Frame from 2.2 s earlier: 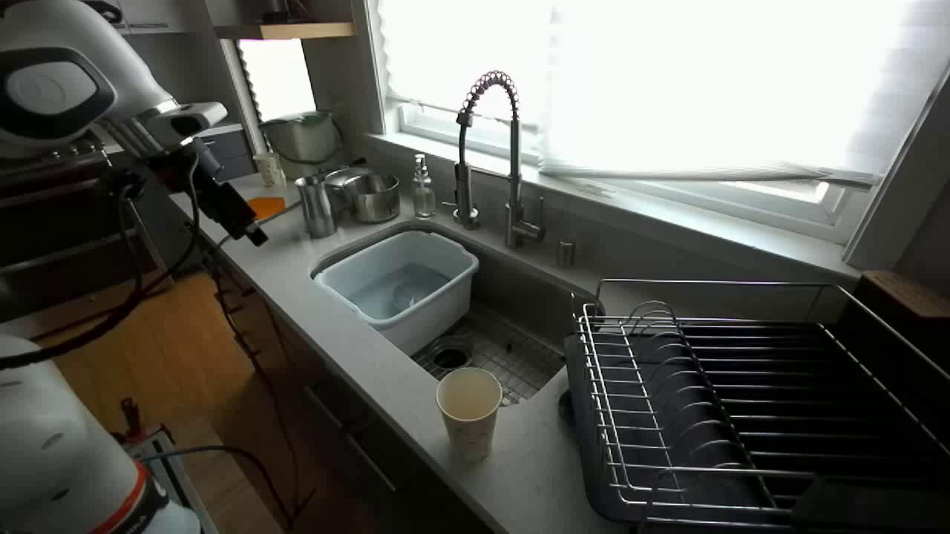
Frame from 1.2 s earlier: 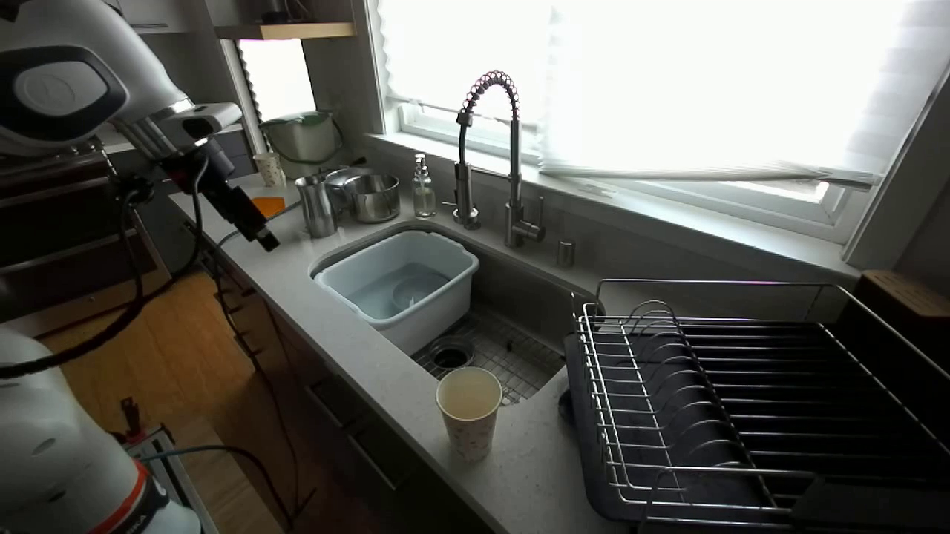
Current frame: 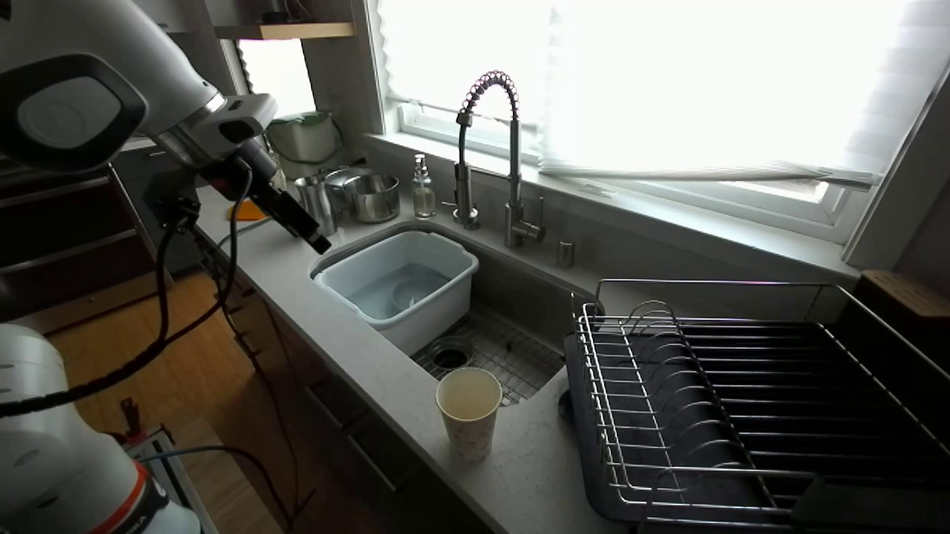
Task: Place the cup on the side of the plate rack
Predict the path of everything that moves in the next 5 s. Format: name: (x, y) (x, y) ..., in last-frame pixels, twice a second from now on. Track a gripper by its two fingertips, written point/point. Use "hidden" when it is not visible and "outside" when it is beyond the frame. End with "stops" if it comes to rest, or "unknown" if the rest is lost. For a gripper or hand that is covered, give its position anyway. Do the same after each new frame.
speckled paper cup: (469, 414) (469, 414) (469, 414) (469, 414) (469, 414) (469, 401) (470, 395) (469, 411) (468, 428) (468, 448) (469, 468)
gripper: (329, 250)/(305, 236) (361, 315)/(336, 290) (402, 352)/(370, 323) (437, 380)/(403, 351) (461, 401)/(426, 372) (461, 372)/(428, 350) (438, 373)/(410, 350) (429, 387)/(404, 361) (425, 393)/(399, 366) (429, 406)/(404, 377) (433, 402)/(409, 373)

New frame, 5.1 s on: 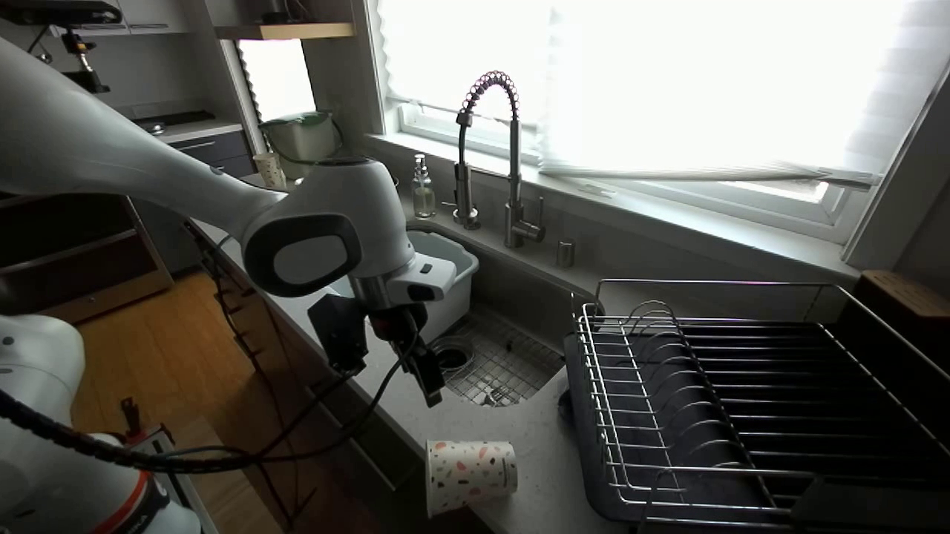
speckled paper cup: (469, 473) (468, 466) (468, 468) (468, 469) (468, 469) (468, 469) (469, 469) (483, 462) (495, 439) (498, 407) (501, 374)
gripper: (434, 402)/(410, 372) (448, 400)/(425, 367) (468, 444)/(456, 398) (477, 485)/(465, 429) (488, 479)/(475, 424) (493, 476)/(479, 423) (494, 485)/(482, 434) (508, 479)/(499, 445) (538, 430)/(526, 402) (550, 355)/(541, 333) (546, 359)/(538, 337)

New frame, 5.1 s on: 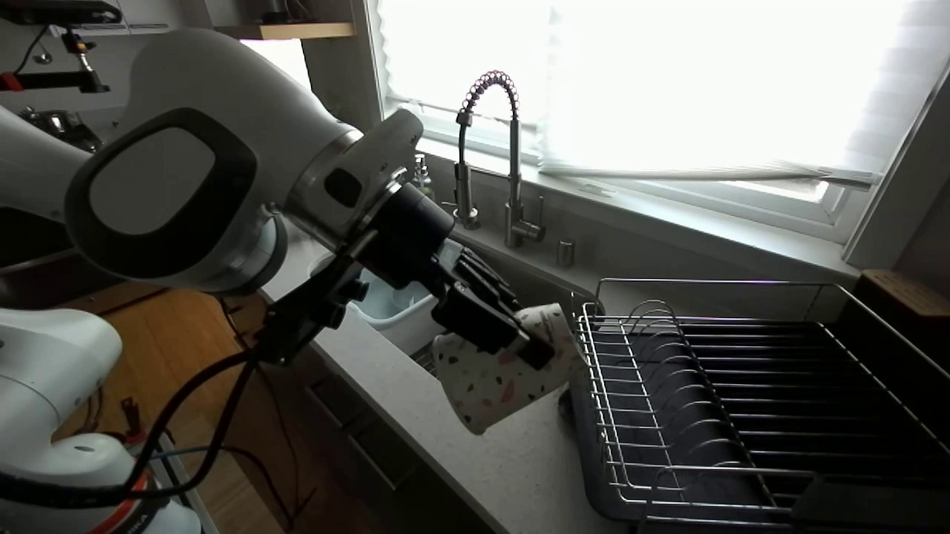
speckled paper cup: (502, 365) (541, 371) (580, 377) (607, 361) (615, 392) (617, 391) (620, 390) (634, 397) (635, 405) (633, 405) (631, 415)
gripper: (547, 357)/(539, 335) (580, 342)/(567, 320) (617, 369)/(601, 336) (658, 334)/(634, 306) (655, 393)/(633, 358) (657, 385)/(634, 352) (655, 386)/(634, 351) (666, 397)/(644, 360) (665, 403)/(643, 367) (665, 395)/(641, 362) (663, 406)/(637, 375)

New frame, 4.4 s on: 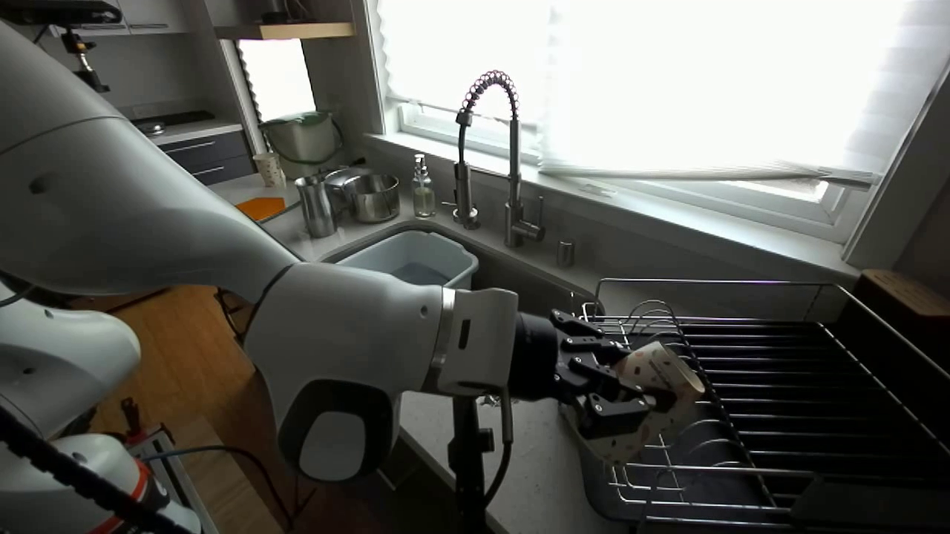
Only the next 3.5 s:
speckled paper cup: (634, 403) (631, 413) (613, 439) (584, 461) stops
gripper: (665, 397)/(642, 364) (663, 403)/(638, 372) (660, 414)/(625, 372) (664, 403)/(616, 349) (660, 413)/(620, 350) (618, 418)/(598, 353) (587, 399)/(582, 338) (582, 289)/(575, 247)

